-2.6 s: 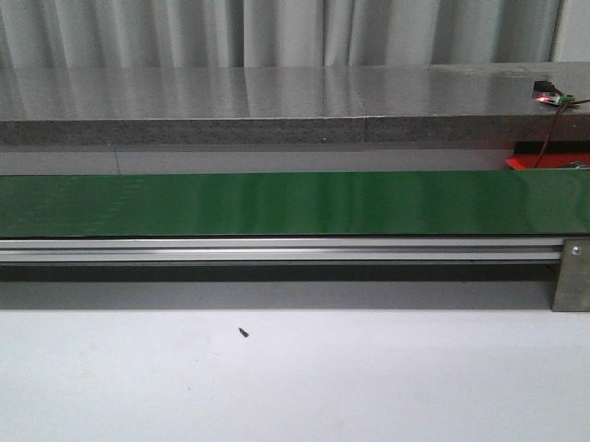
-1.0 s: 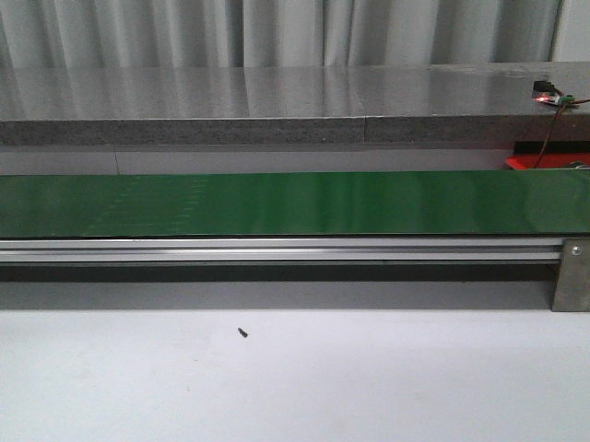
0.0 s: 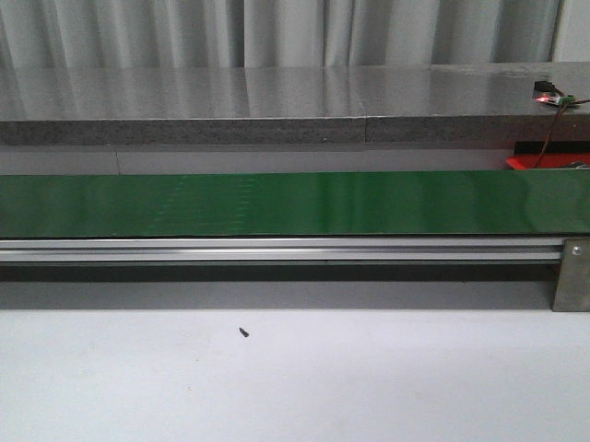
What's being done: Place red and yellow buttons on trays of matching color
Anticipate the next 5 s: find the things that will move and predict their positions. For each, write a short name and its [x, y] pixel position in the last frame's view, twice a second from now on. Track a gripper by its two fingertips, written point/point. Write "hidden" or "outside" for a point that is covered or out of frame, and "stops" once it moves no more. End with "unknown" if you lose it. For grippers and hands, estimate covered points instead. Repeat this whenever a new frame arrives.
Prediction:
yellow push button: hidden hidden hidden [0, 186] [5, 182] [21, 179] [44, 179] [68, 178] [92, 178] [118, 178] [145, 178]

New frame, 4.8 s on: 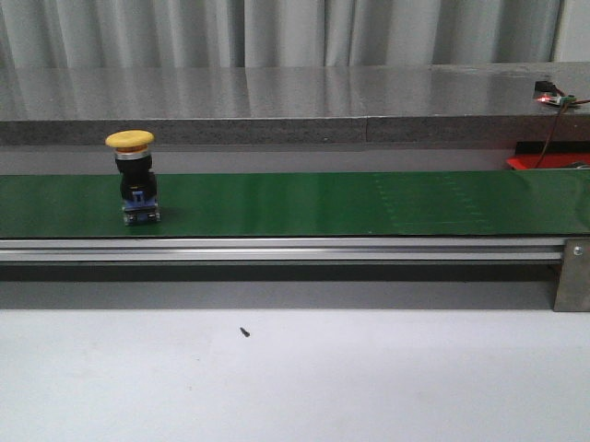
yellow push button: [136, 178] [160, 178] [184, 178] [210, 177] [237, 177] [265, 177] [293, 176] [319, 176] [345, 176] [375, 163] [412, 133]
yellow push button: hidden hidden hidden hidden hidden hidden [10, 181] [30, 181] [53, 180] [77, 180] [98, 180]
robot's right gripper: outside outside outside outside outside outside outside [437, 77]/[504, 75] [341, 140]/[401, 140] [339, 166]/[374, 166] [367, 137]/[402, 137]

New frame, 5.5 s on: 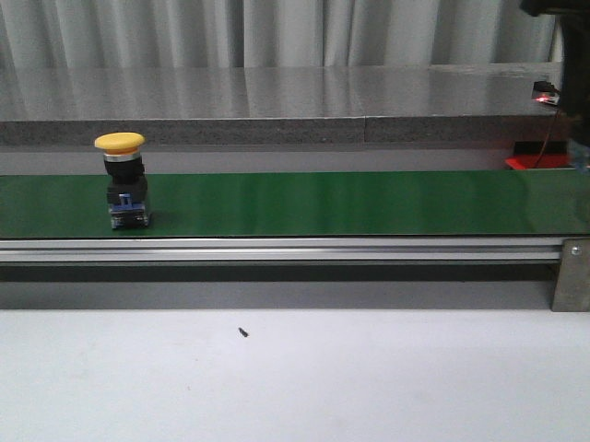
yellow push button: [125, 180] [155, 180] [178, 180] [211, 180] [237, 180] [264, 179] [290, 179] [317, 179] [343, 178] [371, 178] [373, 164]
robot's right gripper: [565, 110]/outside outside outside outside outside outside [547, 139]/outside [425, 123]/[494, 123] [355, 145]/[426, 146] [331, 181]/[397, 181] [345, 179]/[380, 179]

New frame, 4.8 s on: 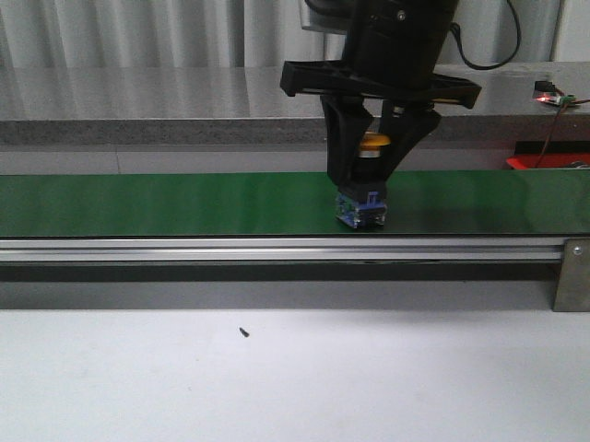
yellow push button: [366, 180] [384, 141] [570, 74] hidden hidden hidden hidden hidden hidden hidden hidden
robot's right gripper: [344, 179]/[380, 179] [363, 140]/[398, 140] [543, 74]/[583, 76] outside outside outside outside outside outside outside outside

